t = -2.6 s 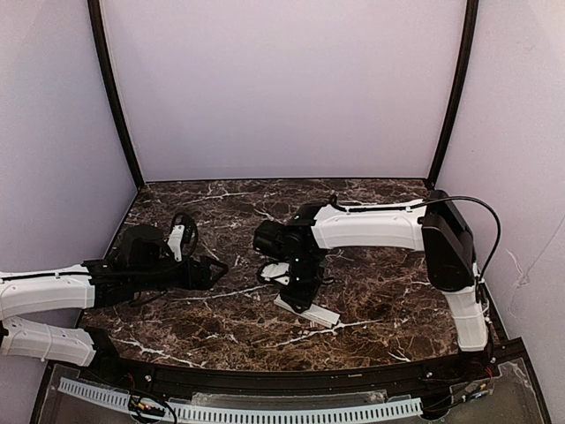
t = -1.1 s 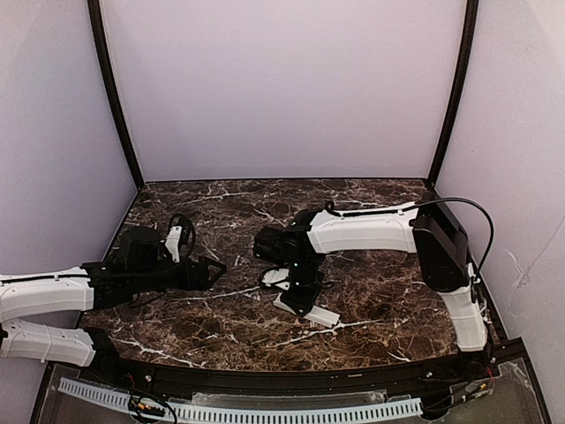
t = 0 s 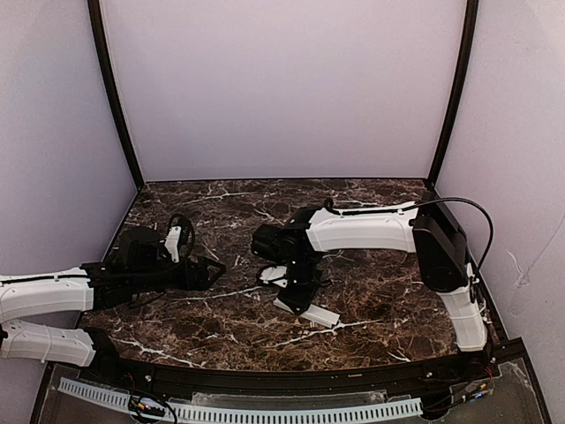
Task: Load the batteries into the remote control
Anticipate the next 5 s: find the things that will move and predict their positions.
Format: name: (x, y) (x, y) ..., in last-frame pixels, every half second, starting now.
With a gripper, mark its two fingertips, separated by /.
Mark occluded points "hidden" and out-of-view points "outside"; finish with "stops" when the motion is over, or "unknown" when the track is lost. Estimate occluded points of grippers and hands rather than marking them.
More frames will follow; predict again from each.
robot's left gripper: (200, 267)/(225, 268) (200, 266)/(225, 267) (200, 266)/(225, 267) (200, 266)/(225, 267) (200, 266)/(225, 267) (200, 266)/(225, 268) (200, 266)/(225, 268) (200, 267)/(224, 269) (200, 267)/(224, 268) (202, 268)/(225, 269) (227, 270)/(251, 278)
robot's right gripper: (298, 313)/(304, 302) (296, 311)/(302, 301) (296, 310)/(302, 301) (295, 309)/(300, 299) (295, 310)/(300, 301) (294, 309)/(300, 299) (294, 308)/(299, 300) (293, 308)/(298, 299) (292, 311)/(299, 299) (291, 309)/(301, 291) (313, 282)/(327, 271)

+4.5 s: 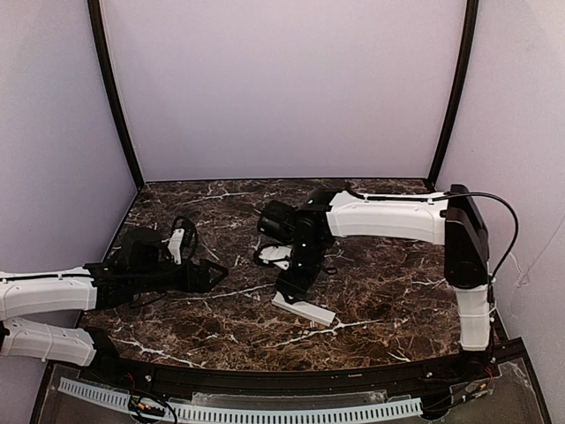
robot's left gripper: (203, 270)/(227, 271) (241, 267)/(265, 277) (261, 283)/(282, 294) (265, 291)/(284, 301) (269, 292)/(287, 301) (275, 293)/(289, 300) stops
robot's right gripper: (289, 302)/(301, 283) (323, 286)/(337, 277) (331, 305)/(341, 302) (328, 310)/(335, 310) (329, 312)/(337, 312) (330, 316)/(338, 317) (329, 318)/(335, 319) (327, 321)/(333, 322) (326, 325)/(330, 325) stops

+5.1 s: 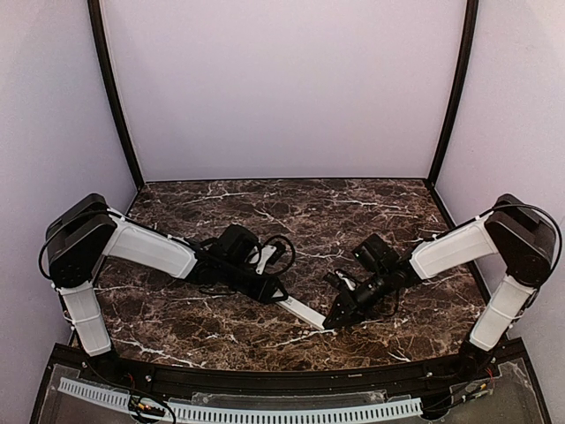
robot's right gripper: (325, 324)/(328, 325) (324, 325)/(325, 326) (325, 320)/(330, 322) (324, 318)/(331, 321) (323, 316)/(331, 319) (322, 305)/(335, 308) (337, 301)/(346, 302) (338, 314)/(349, 313) (334, 314)/(345, 313) (337, 314)/(349, 312) (336, 325)/(348, 323)

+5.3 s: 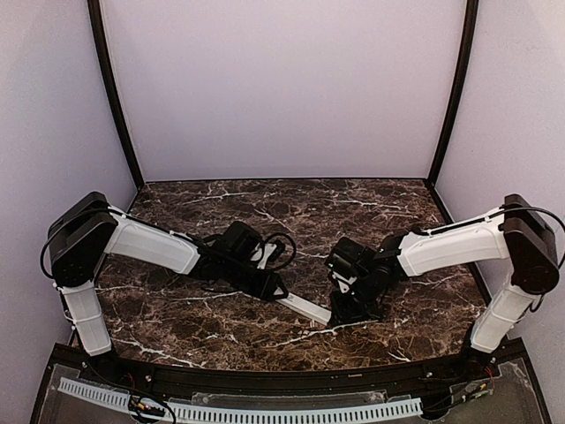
white remote control: (303, 306) (303, 306) (303, 306) (301, 305) (300, 304) (300, 304) (300, 304) (298, 301) (287, 260) (274, 205) (271, 203)
white battery cover: (318, 311) (318, 311) (318, 311) (316, 310) (315, 309) (315, 309) (315, 309) (312, 308) (300, 273) (284, 225) (282, 225)
robot's left gripper: (276, 293)/(287, 296) (276, 293)/(286, 296) (276, 294)/(286, 297) (268, 294)/(279, 296) (253, 280)/(275, 284) (232, 256)/(259, 263) (225, 260)/(252, 266) (226, 257)/(252, 262) (224, 233)/(246, 237) (248, 209)/(251, 214) (265, 210)/(260, 211)
robot's right gripper: (332, 323)/(344, 321) (331, 324)/(343, 322) (331, 324)/(343, 322) (330, 322)/(342, 319) (342, 329)/(358, 324) (312, 306)/(323, 297) (311, 313)/(321, 302) (315, 313)/(321, 306) (296, 262)/(302, 258) (288, 229)/(289, 227) (286, 228)/(285, 227)

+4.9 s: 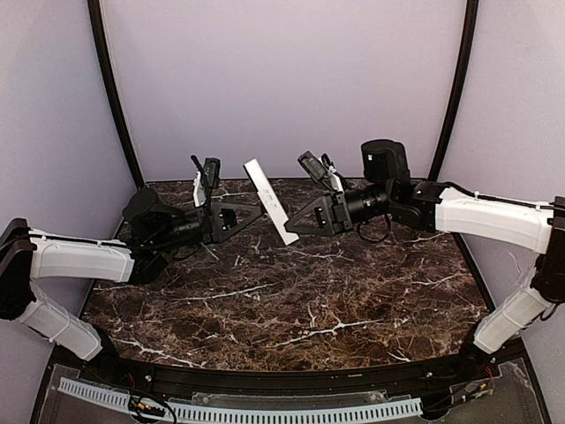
white remote control: (271, 201) (270, 212) (271, 216) (273, 219) (273, 218) (256, 251) (245, 280) stops
white battery cover: (282, 223) (282, 234) (282, 237) (284, 240) (280, 237) hidden hidden hidden hidden hidden hidden
robot's left gripper: (263, 210)/(259, 211) (274, 207)/(269, 208) (272, 205)/(269, 205) (267, 199)/(265, 198) (269, 202)/(272, 201) (254, 244)/(263, 247) (250, 270)/(259, 274) (252, 274)/(261, 278) (246, 262)/(273, 275) (216, 200)/(249, 211) (178, 259)/(210, 262)
robot's right gripper: (286, 228)/(285, 227) (284, 238)/(284, 237) (285, 241)/(285, 240) (286, 245)/(286, 244) (304, 235)/(312, 231) (334, 226)/(358, 214) (341, 234)/(366, 222) (344, 237)/(369, 224) (343, 237)/(369, 224) (338, 235)/(362, 220) (330, 280)/(351, 269)

